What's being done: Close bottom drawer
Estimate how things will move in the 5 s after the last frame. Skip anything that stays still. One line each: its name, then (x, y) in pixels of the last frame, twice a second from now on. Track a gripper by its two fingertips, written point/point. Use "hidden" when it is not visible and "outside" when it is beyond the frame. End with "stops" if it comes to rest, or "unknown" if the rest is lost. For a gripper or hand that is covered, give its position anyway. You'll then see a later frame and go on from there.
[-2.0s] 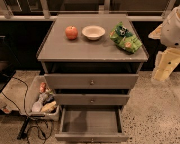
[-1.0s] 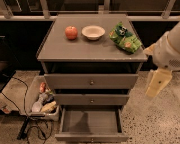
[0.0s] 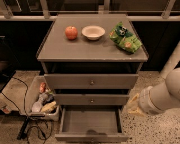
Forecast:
robot gripper: (127, 105)/(127, 111) (127, 106)/(128, 111) (123, 109)/(124, 113) (118, 113)/(118, 117) (116, 115)/(116, 118) (114, 117)/(115, 120) (114, 122)/(114, 124) (113, 125)/(113, 128) (113, 127)/(112, 129) (113, 132)/(112, 135) (112, 136)/(112, 139)

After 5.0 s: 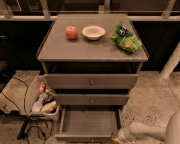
gray drawer with knob: (92, 124) (92, 124) (92, 124) (92, 123) (92, 123) (92, 118) (91, 115) (91, 113) (91, 112) stops
robot gripper: (112, 136)/(112, 139) (110, 139)/(110, 141) (109, 140)/(109, 143) (109, 139)/(109, 143) (109, 138)/(109, 143) (109, 131)/(108, 142) (107, 127)/(105, 136) (106, 122)/(106, 125) (106, 118)/(106, 120) (107, 119)/(107, 121) (109, 122)/(109, 125)

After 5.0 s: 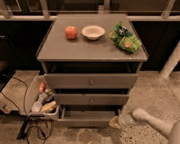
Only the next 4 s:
gray drawer with knob: (91, 112) (91, 112) (91, 112) (91, 112) (91, 112) (91, 112) (91, 111) (91, 108) (91, 104)
robot gripper: (109, 122)/(109, 125) (108, 124)/(108, 126) (107, 125)/(107, 127) (106, 125)/(106, 127) (106, 125)/(106, 127) (106, 123)/(105, 133) (106, 122)/(106, 139) (107, 117)/(105, 134) (108, 112)/(105, 129)

